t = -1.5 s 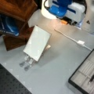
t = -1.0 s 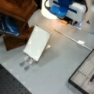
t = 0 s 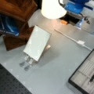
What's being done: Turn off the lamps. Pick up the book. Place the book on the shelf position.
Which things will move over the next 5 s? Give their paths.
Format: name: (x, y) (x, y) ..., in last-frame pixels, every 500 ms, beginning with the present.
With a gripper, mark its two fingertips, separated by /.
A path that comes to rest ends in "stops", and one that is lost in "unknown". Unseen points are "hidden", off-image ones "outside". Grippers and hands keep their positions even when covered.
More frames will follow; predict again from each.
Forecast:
gripper: (72, 14)/(84, 19) (80, 15)/(92, 20) (85, 18)/outside (87, 22)/outside (87, 25)/outside (89, 26)/outside (92, 29)/(92, 29) (92, 31)/(92, 31) (90, 33)/(90, 33) (87, 37)/(87, 37) (83, 40)/(83, 40)

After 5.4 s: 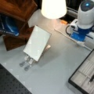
gripper: (83, 41)/(83, 41) (84, 41)/(84, 41) (83, 43)/(84, 43) (84, 44)/(84, 44) (85, 45)/(85, 45) (85, 40)/(85, 40) (85, 36)/(85, 36) (85, 33)/(85, 33) (85, 31)/(86, 31) (83, 27)/(91, 32) (83, 25)/outside

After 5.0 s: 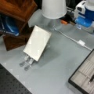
gripper: (83, 25)/outside (83, 23)/outside (78, 18)/(90, 24) (70, 14)/(82, 20) (61, 15)/(73, 22) (54, 19)/(65, 27) (51, 22)/(62, 32) (47, 24)/(57, 34) (44, 32)/(53, 41) (44, 33)/(53, 43) (44, 38)/(52, 46)

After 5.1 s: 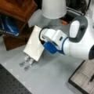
gripper: (44, 38)/(52, 46) (42, 38)/(49, 46) (42, 38)/(50, 46) (42, 38)/(50, 43) (41, 37)/(50, 42) (41, 37)/(50, 41) (41, 37)/(50, 41) (41, 37)/(49, 41) (44, 38)/(47, 39) (45, 39)/(46, 39) (45, 37)/(46, 37)

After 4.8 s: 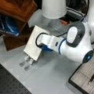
white book: (37, 42) (37, 41) (38, 39) (37, 37) (35, 32) (33, 26) (33, 22) (34, 16) (33, 10) (29, 4) (26, 3)
gripper: (45, 38)/(46, 39) (45, 36)/(46, 36) (45, 36)/(46, 36) (45, 34)/(46, 34) (43, 29)/(44, 29) (41, 22)/(42, 22) (41, 18)/(43, 18) (42, 12)/(43, 13) (41, 6)/(42, 6) outside outside

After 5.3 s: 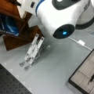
white book: (23, 2) (21, 1) (24, 0) (26, 0) (27, 1) (28, 2) (28, 4) (27, 5) stops
gripper: outside outside outside outside outside outside outside outside outside outside/(56, 4) (46, 11)/(61, 18)

